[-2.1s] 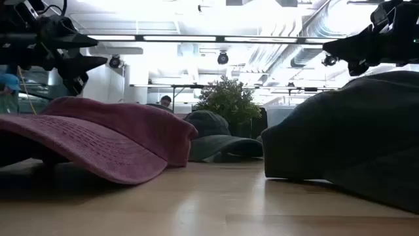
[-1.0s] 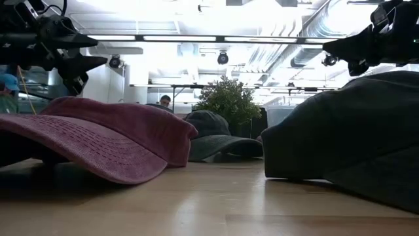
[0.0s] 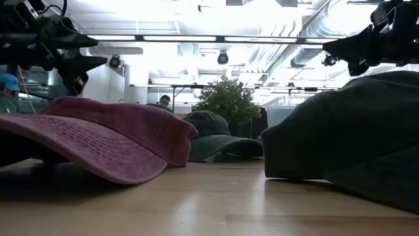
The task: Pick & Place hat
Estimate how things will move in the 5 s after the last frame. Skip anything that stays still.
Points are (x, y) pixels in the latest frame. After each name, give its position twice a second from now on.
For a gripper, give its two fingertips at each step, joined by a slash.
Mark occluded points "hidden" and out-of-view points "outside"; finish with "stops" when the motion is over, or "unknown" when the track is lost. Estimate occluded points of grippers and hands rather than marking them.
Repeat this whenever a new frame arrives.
robot's left gripper: (106, 63)/(98, 47) (106, 63)/(98, 47) (106, 62)/(98, 47) (100, 52)/(95, 32) (106, 59)/(104, 35) (118, 43)/(113, 15) (107, 51)/(89, 31) (75, 61)/(27, 37) (123, 45)/(119, 14) (104, 68)/(125, 57) (74, 101)/(94, 86)

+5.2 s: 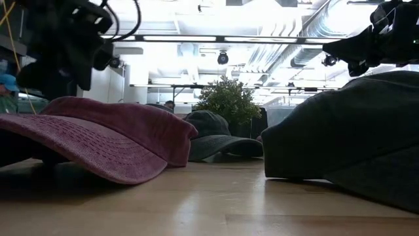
maroon baseball cap: (98, 136) (98, 136) (99, 136) (100, 136) (101, 136) (102, 137) (103, 137) (103, 137) (102, 137) (103, 137) (111, 120)
robot's left gripper: (69, 107)/(87, 86) (47, 135)/(67, 113) (52, 148)/(70, 123) (65, 140)/(81, 110) (70, 134)/(86, 102) (69, 144)/(86, 114) (73, 143)/(90, 111) (70, 152)/(87, 117) (75, 138)/(81, 125) (89, 118)/(89, 118) (102, 65)/(102, 65)

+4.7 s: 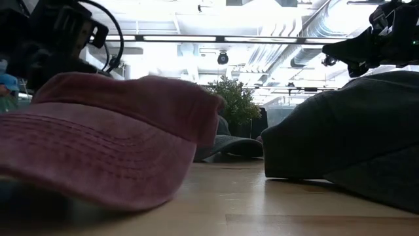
maroon baseball cap: (105, 136) (116, 109) (120, 84) (118, 66) (123, 54) (112, 34) (117, 31) (123, 38) (130, 45) (137, 52) (144, 59)
robot's left gripper: (96, 99)/(96, 99) (113, 41)/(113, 41) outside (127, 7)/(127, 7) outside outside outside outside outside outside (144, 17)/(144, 17)

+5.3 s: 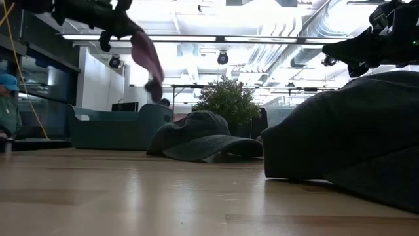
maroon baseball cap: (149, 64) (137, 76) (137, 83) (138, 89) (141, 94) (146, 97) (140, 103) (123, 113) (115, 119) stops
robot's left gripper: (142, 32)/(142, 32) (134, 42)/(134, 42) (136, 50)/(136, 50) (137, 60)/(137, 60) (142, 64)/(142, 64) (149, 61)/(149, 61) (149, 72)/(151, 68) (142, 66)/(147, 53) (139, 61)/(145, 48) (137, 68)/(142, 53) (129, 63)/(130, 62)

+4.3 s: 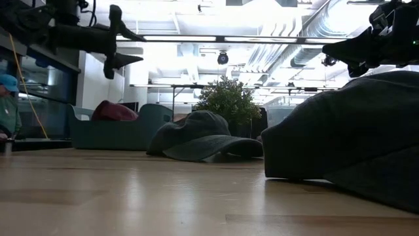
robot's left gripper: (142, 58)/(146, 42) (134, 60)/(135, 53) (116, 82)/(116, 82) (105, 95)/(105, 95) (112, 108)/(112, 108) (106, 110)/(106, 110) (108, 112)/(108, 112) (126, 67)/(126, 67) (128, 37)/(128, 37) (126, 24)/(126, 24) (129, 13)/(126, 3)

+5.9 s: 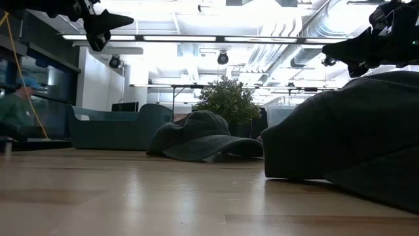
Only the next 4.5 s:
robot's right gripper: (323, 49)/(323, 49) (323, 49)/(323, 49) (322, 50)/(322, 50) (324, 48)/(324, 48) (330, 50)/(329, 55) (329, 62)/(333, 77) (329, 90)/(340, 102) (323, 108)/(336, 117) (312, 106)/(327, 117) (302, 109)/(319, 119)

